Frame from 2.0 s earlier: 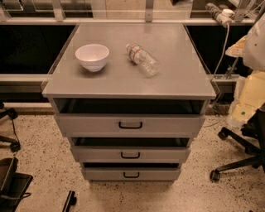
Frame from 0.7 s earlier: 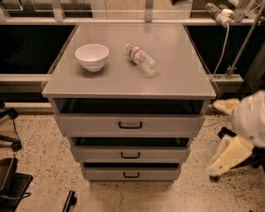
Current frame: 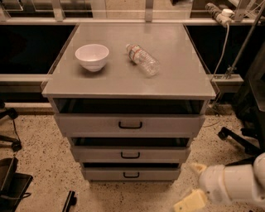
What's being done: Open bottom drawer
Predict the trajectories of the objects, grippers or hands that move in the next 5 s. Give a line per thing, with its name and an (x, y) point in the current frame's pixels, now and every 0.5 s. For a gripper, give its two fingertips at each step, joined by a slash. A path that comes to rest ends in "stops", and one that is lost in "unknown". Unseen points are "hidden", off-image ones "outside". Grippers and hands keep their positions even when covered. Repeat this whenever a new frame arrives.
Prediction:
white gripper with yellow fingers: (190, 165)/(173, 210) (181, 179)/(168, 205) (172, 187)/(171, 194) (168, 178)/(167, 183) (164, 169)/(163, 173) (164, 170)/(163, 173) (162, 173)/(160, 176) (146, 185)/(144, 188) (146, 186)/(143, 189) (148, 185)/(146, 188) (151, 185)/(149, 188)

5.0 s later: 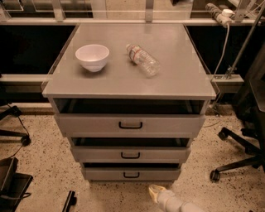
white gripper with yellow fingers: (151, 185)/(149, 188) (158, 178)/(155, 180) (161, 175)/(159, 177) (159, 167)/(157, 169) (158, 162)/(156, 164) (158, 162)/(156, 164) (157, 161)/(155, 163) (157, 161)/(155, 163) (157, 161)/(155, 163) (157, 161)/(155, 164) (157, 165)/(155, 167)

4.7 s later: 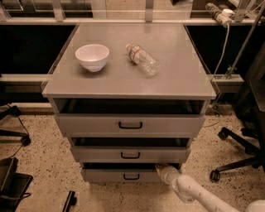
gray drawer with black handle: (131, 174) (131, 176) (131, 178) (131, 179) (131, 179) (131, 180) (131, 181) stops
white gripper with yellow fingers: (157, 162)/(155, 164) (156, 166)/(154, 168) (156, 172)/(154, 174) (155, 176)/(153, 179) (154, 177)/(152, 180) (154, 178)/(152, 180) (153, 180)/(151, 183) (153, 178)/(151, 181) (154, 176)/(152, 179) (152, 179)/(150, 182) (151, 181)/(149, 183)

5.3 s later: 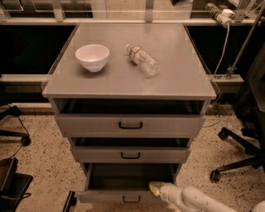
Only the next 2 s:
white gripper with yellow fingers: (151, 182)/(149, 184) (153, 190)/(151, 194) (155, 194)/(151, 198) (157, 195)/(150, 201) (159, 196)/(149, 203)

